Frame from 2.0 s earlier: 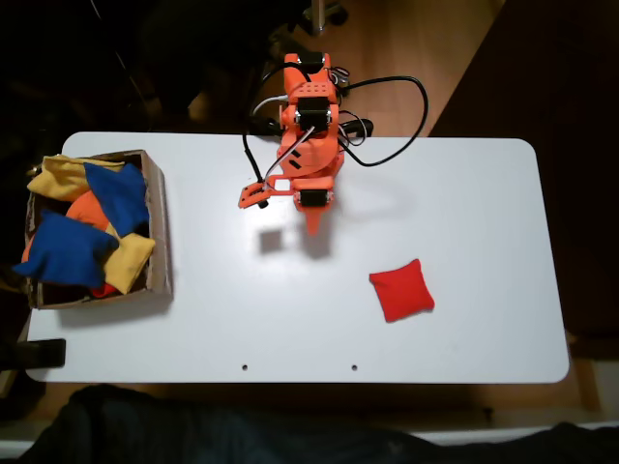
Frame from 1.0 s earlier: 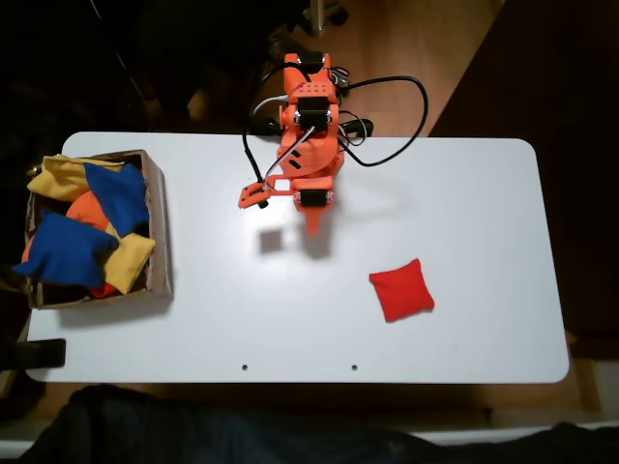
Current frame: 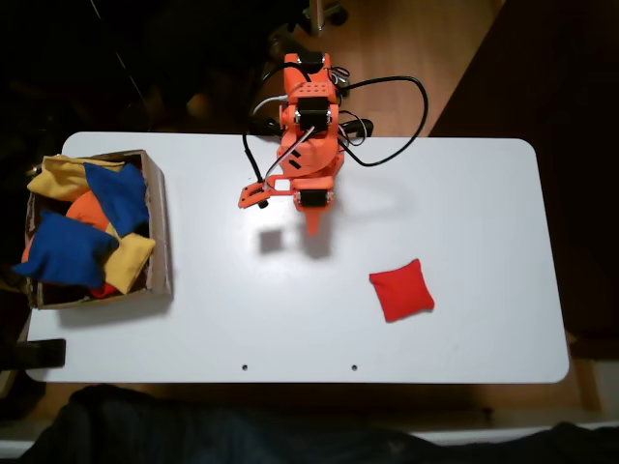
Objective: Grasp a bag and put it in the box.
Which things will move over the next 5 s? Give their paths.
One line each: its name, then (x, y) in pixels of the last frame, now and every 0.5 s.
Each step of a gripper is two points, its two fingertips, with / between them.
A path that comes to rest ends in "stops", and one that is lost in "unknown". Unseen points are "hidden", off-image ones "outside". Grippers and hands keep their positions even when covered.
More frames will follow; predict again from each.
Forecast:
gripper: (313, 235)/(313, 235) (313, 235)/(313, 235) (314, 235)/(314, 235) (316, 252)/(316, 252) (328, 267)/(328, 267) (348, 277)/(348, 277) (369, 273)/(370, 274) (377, 274)/(381, 278) (382, 273)/(402, 291) (388, 267)/(424, 294) (394, 267)/(430, 298)

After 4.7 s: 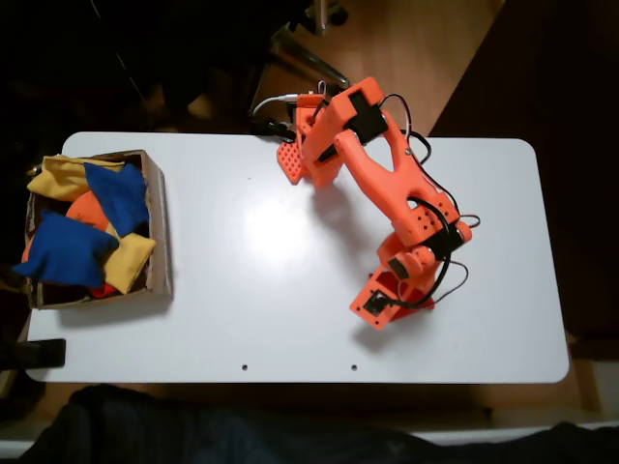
red bean bag: (402, 290) (402, 290) (402, 290) (400, 289) (399, 288) (391, 287) (378, 286) (321, 268) (219, 224) (123, 181) (64, 159)
gripper: (388, 265)/(424, 293) (398, 267)/(431, 299) (393, 270)/(424, 305) (390, 275)/(418, 312) (393, 279)/(410, 300) (393, 274)/(400, 281) (391, 275)/(398, 282) (332, 268)/(337, 276) (245, 236)/(246, 244) (126, 184)/(118, 189) (63, 163)/(52, 166)

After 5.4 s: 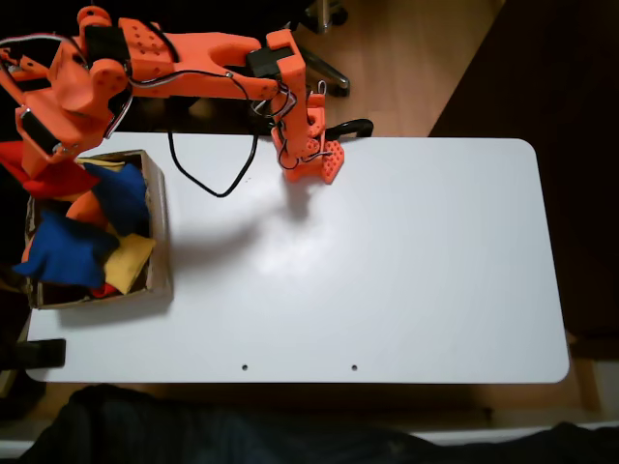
red bean bag: (46, 172) (57, 185) (66, 194) stops
gripper: (45, 175)/(34, 178) (60, 193)/(51, 198) (63, 191)/(43, 203) (46, 185)/outside (44, 184)/outside (92, 206)/(35, 230) (135, 221)/(76, 230) (209, 249)/(178, 266) (278, 268)/(267, 288) (313, 266)/(308, 286) (320, 263)/(316, 279)

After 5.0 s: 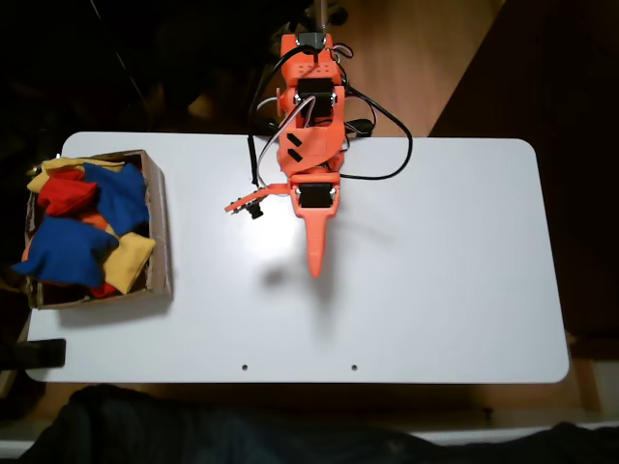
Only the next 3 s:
gripper: (320, 263)/(316, 279) (319, 260)/(318, 265) (319, 255)/(319, 255) (318, 246)/(318, 246) (318, 235)/(318, 235) stops

